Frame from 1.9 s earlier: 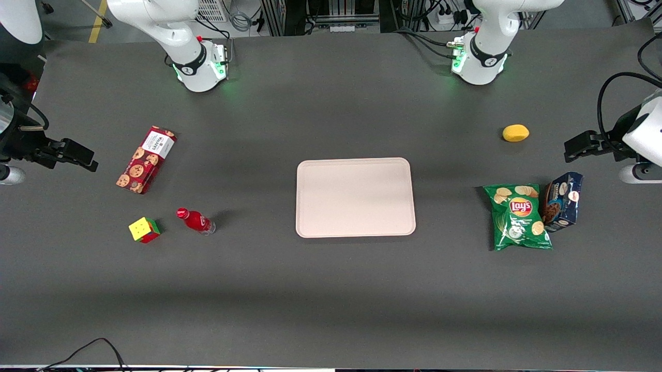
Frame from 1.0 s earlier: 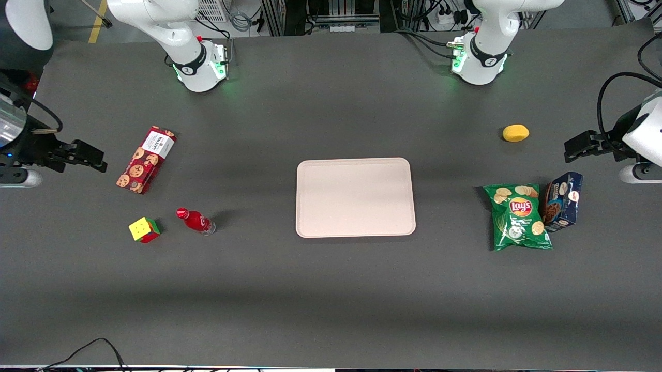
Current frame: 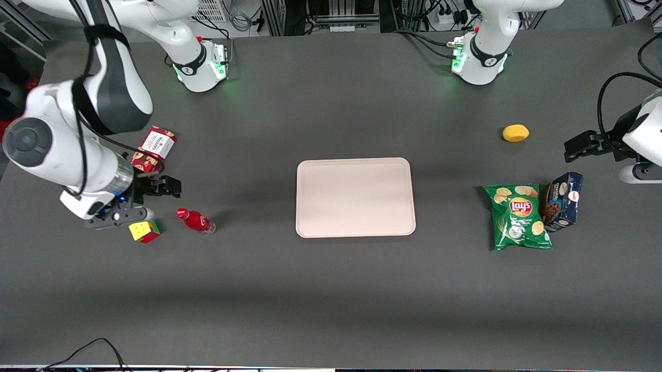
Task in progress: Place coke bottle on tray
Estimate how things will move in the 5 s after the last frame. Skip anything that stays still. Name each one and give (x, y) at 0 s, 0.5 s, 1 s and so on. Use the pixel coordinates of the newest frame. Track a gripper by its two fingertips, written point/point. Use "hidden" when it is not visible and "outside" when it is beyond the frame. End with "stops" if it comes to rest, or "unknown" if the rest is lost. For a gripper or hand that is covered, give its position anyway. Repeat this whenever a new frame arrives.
red coke bottle: (197, 221) (197, 221) (197, 221) (197, 221) (197, 221) (197, 222) (197, 222) (184, 216) (194, 202) (231, 188) (267, 190)
gripper: (144, 200)/(178, 194) (161, 211)/(192, 205) (171, 217)/(201, 210) (175, 221)/(204, 213) (175, 221)/(204, 213) (177, 221)/(202, 214) (184, 220)/(198, 216) (179, 220)/(194, 216) (153, 197)/(171, 191) (227, 168)/(245, 164) (280, 163)/(297, 161)

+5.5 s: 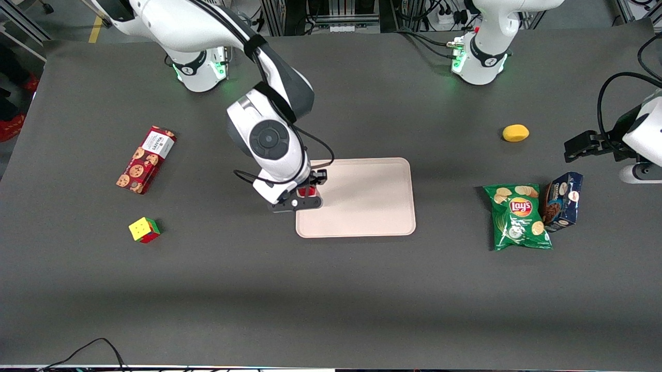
gripper: (299, 186)/(315, 184) (299, 192)/(314, 191) (300, 194)/(314, 193) (300, 195)/(315, 194) (293, 196)/(322, 193) (294, 199)/(325, 196) (230, 163)/(269, 156) (161, 133)/(200, 130) (78, 141)/(114, 147) (54, 140)/(90, 148) (56, 157)/(92, 165)

